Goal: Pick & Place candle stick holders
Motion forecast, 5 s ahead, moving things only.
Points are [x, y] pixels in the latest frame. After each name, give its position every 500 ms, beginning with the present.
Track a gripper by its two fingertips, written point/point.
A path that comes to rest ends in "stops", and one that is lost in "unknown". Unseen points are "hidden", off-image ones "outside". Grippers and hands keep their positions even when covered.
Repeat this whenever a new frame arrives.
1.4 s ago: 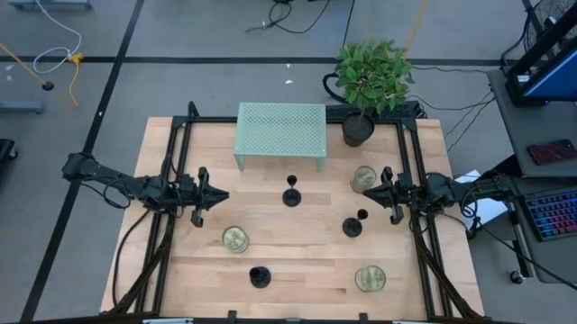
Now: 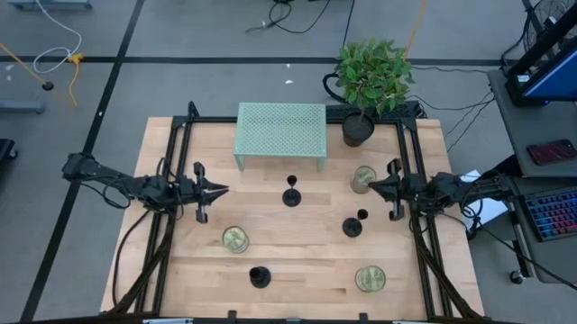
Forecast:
glass jar candle: [363, 179] [363, 179] [363, 179] [365, 179] [367, 178] [369, 177] [352, 176] [332, 161] [312, 142] [308, 141] [313, 138]
robot's left gripper: [229, 187]/[229, 189] [223, 170]/[224, 173] [223, 156]/[227, 164] stops
robot's right gripper: [367, 186]/[367, 186] [368, 173]/[368, 170] [362, 168]/[367, 159] [361, 184]/[366, 177] [363, 184]/[367, 177] [364, 182]/[364, 180] [350, 179]/[350, 179] [337, 168]/[337, 168] [310, 147]/[310, 147] [305, 146]/[306, 146] [309, 138]/[309, 138]

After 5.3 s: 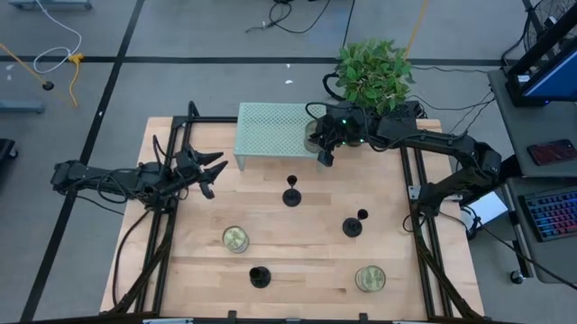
glass jar candle: [235, 239] [235, 239] [235, 239] [235, 239] [235, 239] [235, 239] [235, 239] [235, 239] [235, 239] [238, 237] [245, 202]
robot's left gripper: [224, 154]/[228, 162] [224, 154]/[228, 162] [224, 154]/[228, 162] [225, 155]/[229, 163] [225, 155]/[229, 163] [231, 170]/[231, 179] [244, 208]/[241, 218] [242, 237]/[241, 246] [234, 243]/[234, 251] [236, 244]/[236, 245] [238, 213]/[238, 213]
robot's right gripper: [308, 139]/[309, 137] [304, 135]/[306, 129] [327, 147]/[329, 137] [329, 140]/[333, 131] [324, 138]/[328, 129] [324, 138]/[327, 128] [319, 165]/[322, 154] [318, 184]/[319, 173] stops

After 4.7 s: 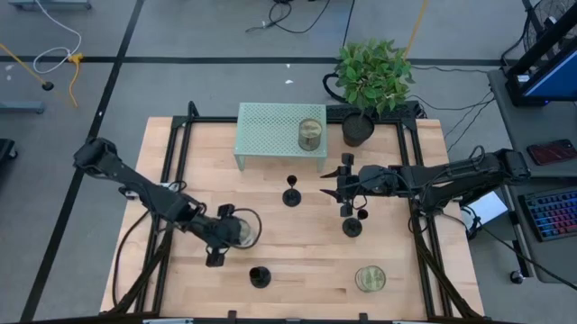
glass jar candle: [243, 233] [246, 181] [250, 155] [252, 134] [250, 134] [250, 134] [250, 134] [250, 134] hidden hidden hidden
robot's left gripper: [241, 242]/[241, 242] [245, 190]/[245, 190] [267, 150]/[267, 150] [252, 141]/[252, 141] [251, 139]/[251, 140] [253, 139]/[253, 139] [257, 131]/[258, 137] [262, 129]/[262, 135] [267, 140]/[267, 147] [269, 145]/[269, 152] [269, 147]/[269, 154]
robot's right gripper: [320, 188]/[321, 177] [320, 188]/[321, 177] [320, 189]/[321, 178] [321, 189]/[321, 178] [321, 189]/[321, 178] [321, 189]/[321, 178] [322, 190]/[322, 179] [340, 220]/[338, 208] [365, 264]/[359, 253] [369, 301]/[363, 290] [374, 303]/[368, 291]

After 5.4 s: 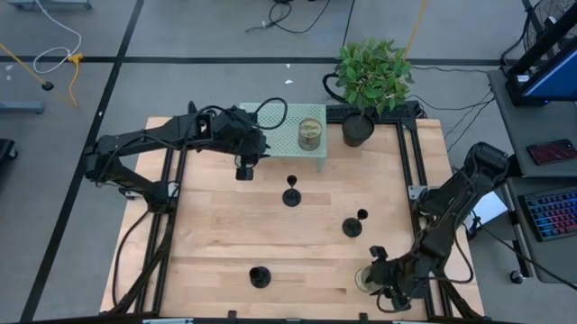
glass jar candle: [370, 279] [369, 278] [361, 270] [337, 247] [312, 222] [294, 168] [287, 133] stops
robot's left gripper: [269, 147]/[269, 154] [269, 147]/[269, 154] [271, 146]/[271, 153] [273, 144]/[273, 151] [273, 144]/[273, 151] [268, 128]/[270, 135] [262, 110]/[264, 117] [261, 112]/[263, 119] stops
robot's right gripper: [372, 297]/[368, 286] [370, 297]/[367, 287] [366, 288]/[365, 288] [336, 256]/[336, 256] [316, 241]/[316, 241] [297, 172]/[297, 172] [283, 137]/[283, 137] [281, 140]/[281, 140] [284, 141]/[284, 141] [283, 141]/[283, 140] [277, 139]/[277, 131]

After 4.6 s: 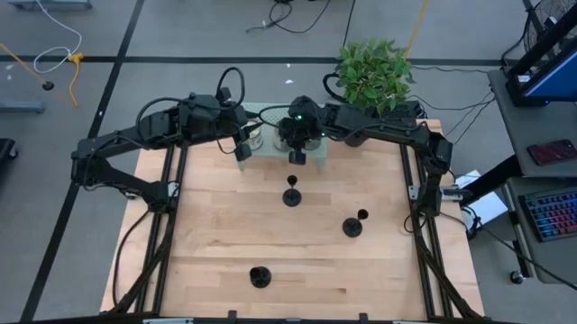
black candlestick holder: [260, 276] [260, 276] [260, 276] [260, 276] [260, 276] [260, 276] [260, 276] [260, 276] [260, 276] [264, 270] [275, 225]
robot's left gripper: [259, 114]/[262, 121] [259, 116]/[261, 123] [252, 142]/[254, 149] [241, 172]/[243, 179] [246, 222]/[245, 228] [248, 238]/[247, 244] [254, 252]/[250, 261] [256, 262]/[251, 272] [263, 271]/[257, 280] [264, 269]/[264, 270] [272, 234]/[272, 235]
robot's right gripper: [282, 140]/[282, 139] [277, 139]/[277, 131] [293, 152]/[294, 142] [314, 194]/[314, 184] [315, 202]/[315, 193] [314, 196]/[314, 187] stops

